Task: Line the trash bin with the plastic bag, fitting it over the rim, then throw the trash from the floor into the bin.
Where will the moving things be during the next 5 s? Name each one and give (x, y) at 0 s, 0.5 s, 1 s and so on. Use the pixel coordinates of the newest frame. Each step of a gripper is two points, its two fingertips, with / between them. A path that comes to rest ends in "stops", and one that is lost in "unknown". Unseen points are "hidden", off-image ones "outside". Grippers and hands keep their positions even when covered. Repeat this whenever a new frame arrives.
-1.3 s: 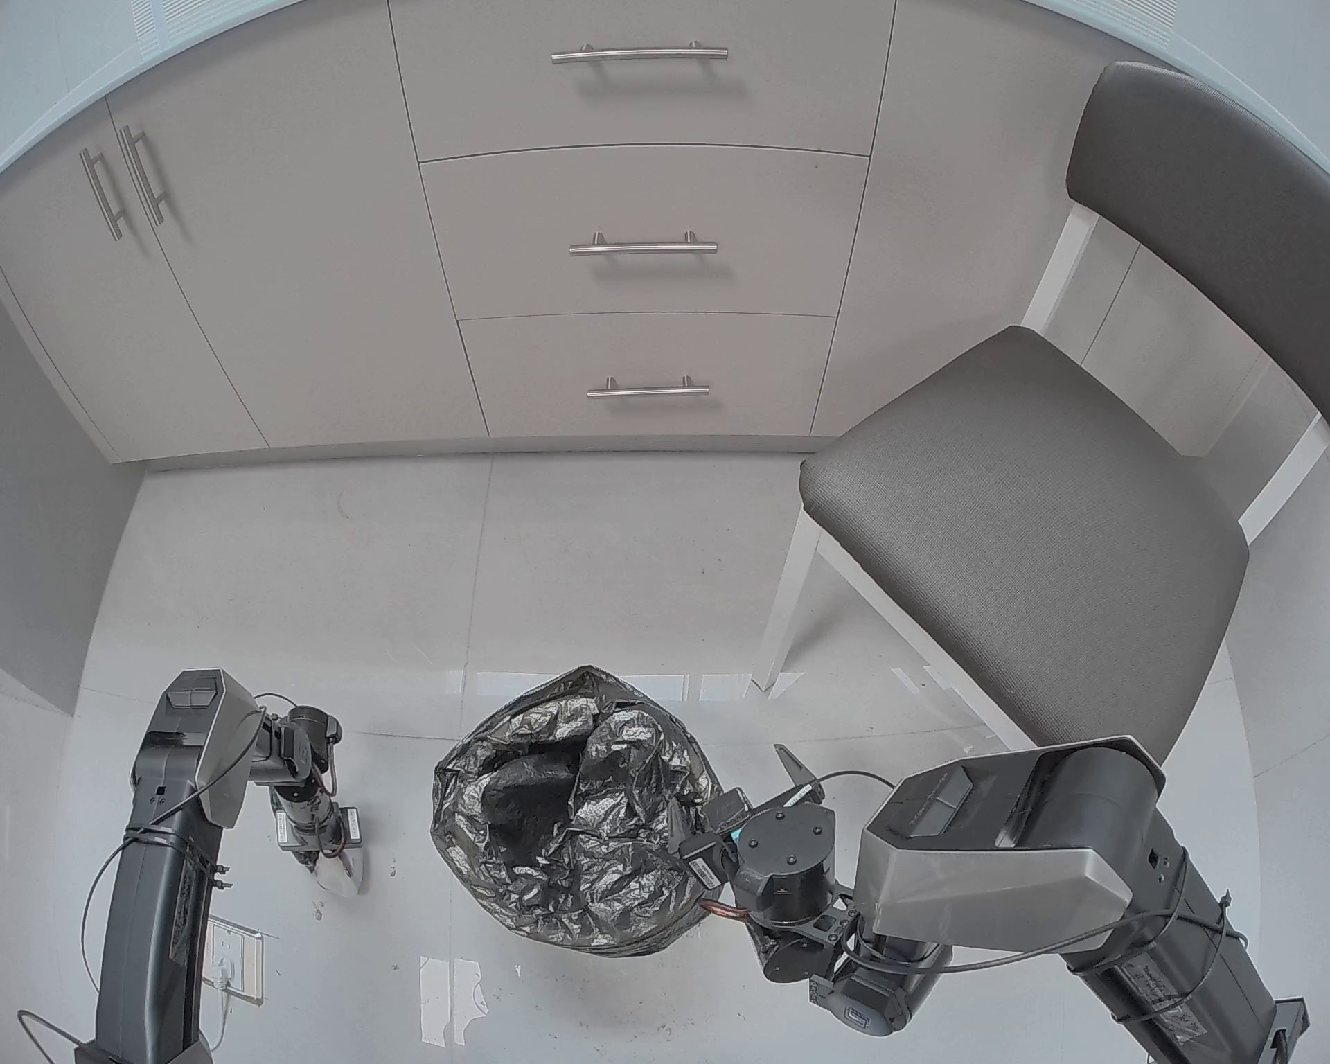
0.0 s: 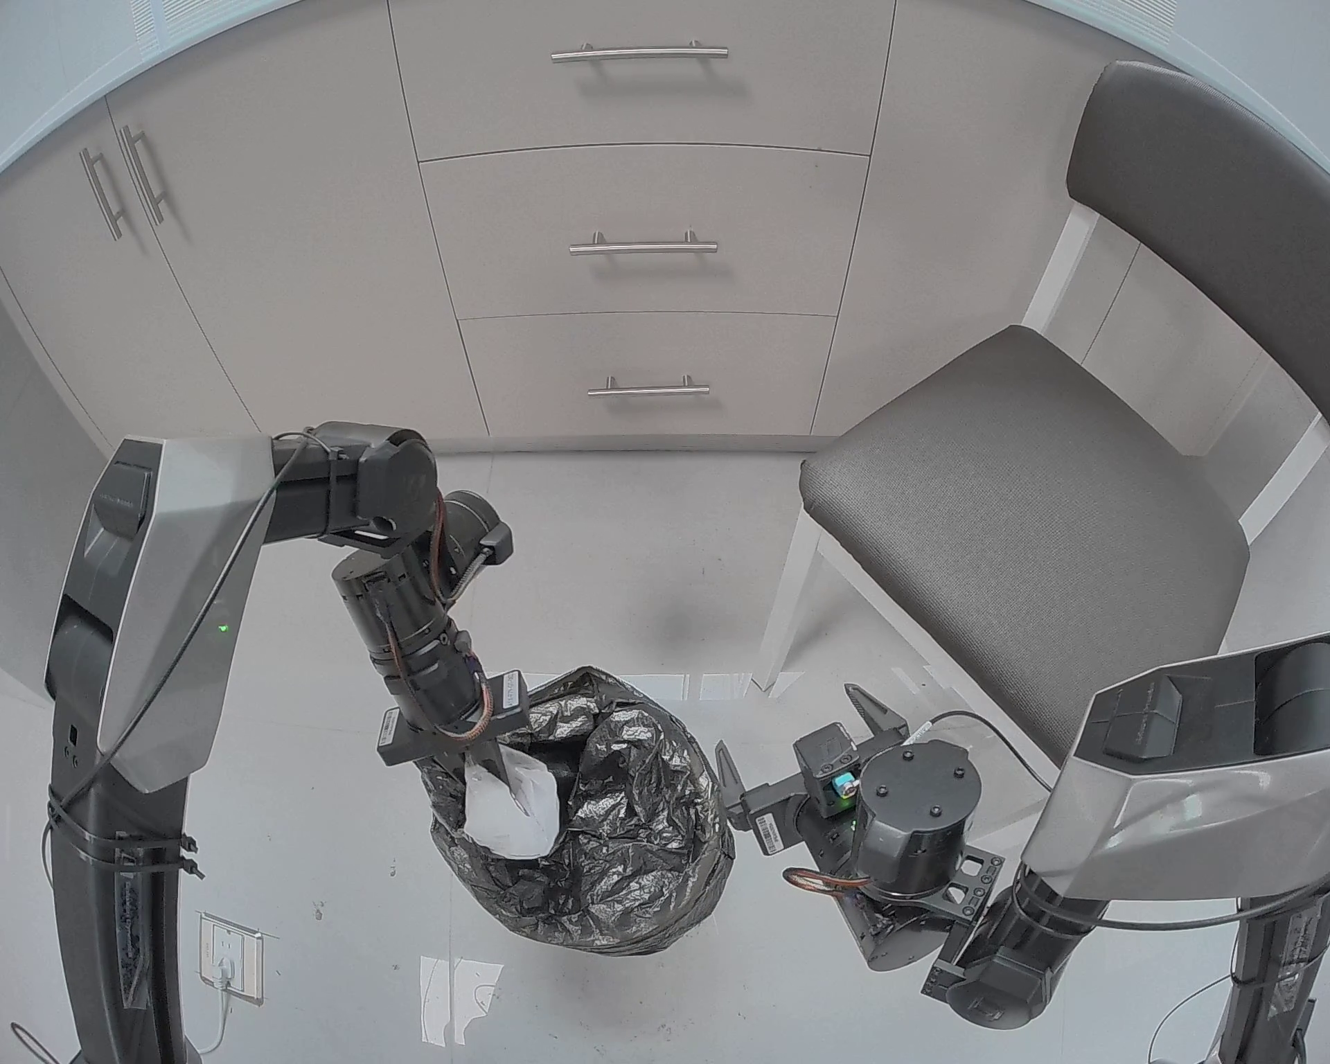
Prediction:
white crumpled tissue: (511, 804) (540, 817) (569, 829) (598, 842) (594, 853) (591, 861) (591, 864) (592, 867) (603, 873) (610, 876) (615, 879)
robot's left gripper: (496, 801)/(508, 798) (548, 833)/(559, 832) (567, 842)/(578, 841) (560, 833)/(608, 828) (536, 827)/(647, 817) (541, 810)/(660, 800) (571, 805)/(600, 804) (570, 835)/(575, 836) (571, 845)/(575, 846) (586, 844)/(590, 845) (587, 855)/(591, 856)
robot's right gripper: (727, 735)/(847, 682) (748, 714)/(873, 662) (759, 708)/(884, 657) (760, 708)/(886, 662) (761, 711)/(886, 664) (757, 705)/(883, 659) (761, 697)/(888, 651) (766, 684)/(892, 642) (762, 664)/(887, 627) (757, 653)/(882, 618) (757, 653)/(882, 618)

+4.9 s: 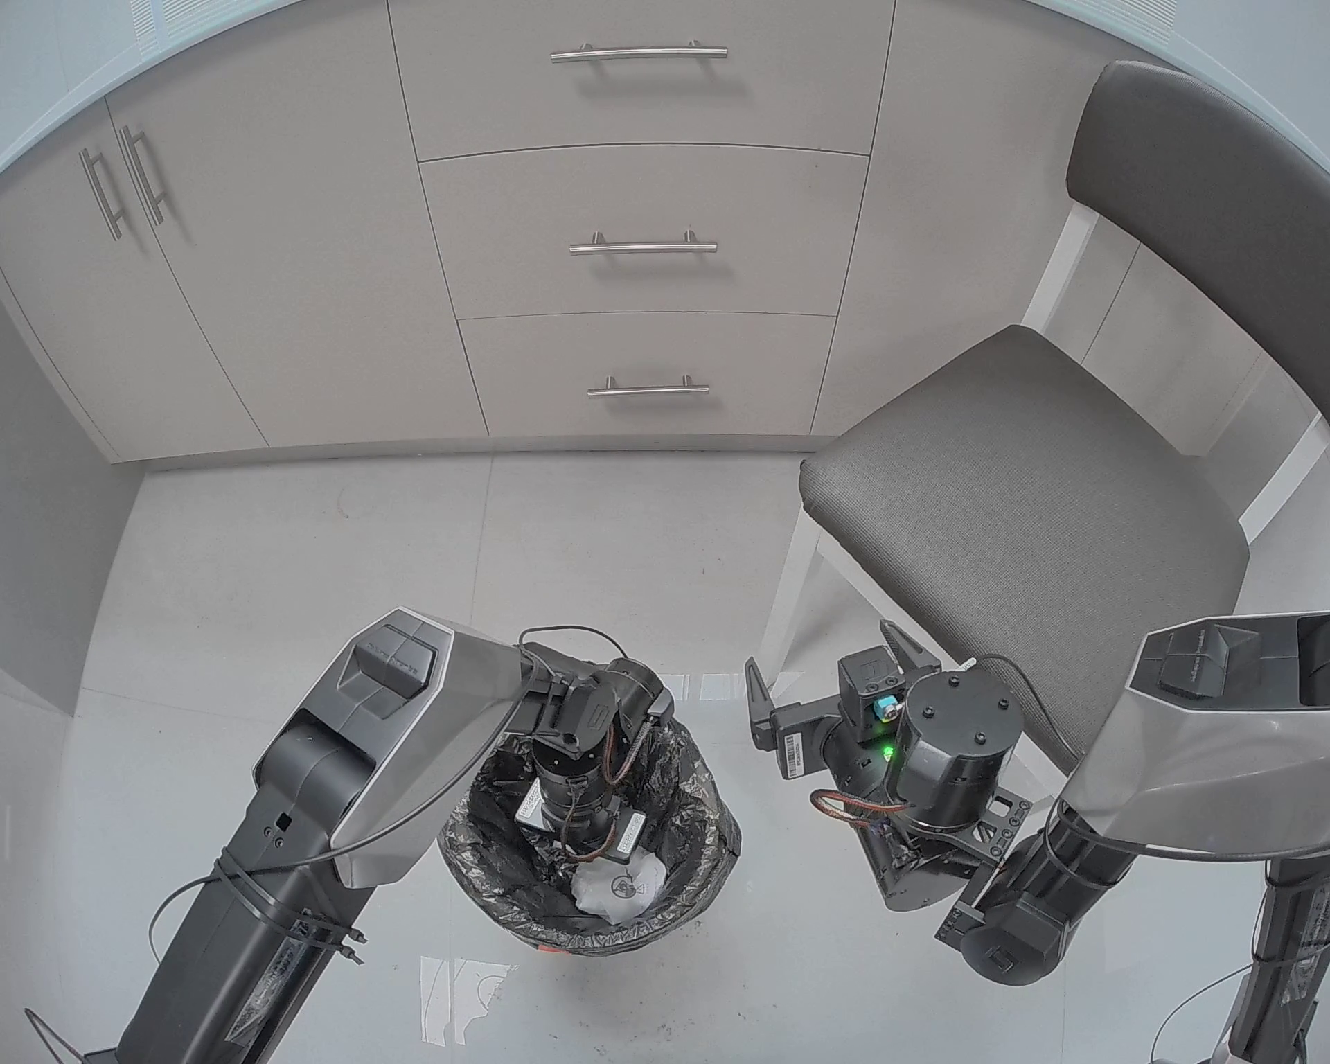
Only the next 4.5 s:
robot's left gripper: (587, 854)/(591, 855) (587, 855)/(591, 856) (533, 837)/(538, 839) (364, 715)/(370, 717) outside outside outside (91, 914)/(95, 916) (105, 921)/(109, 923) (104, 920)/(108, 922)
robot's right gripper: (757, 653)/(882, 618) (758, 653)/(884, 618) (831, 572)/(969, 541) (1103, 578)/(1217, 531) outside outside outside outside outside (1249, 897)/(1319, 849)

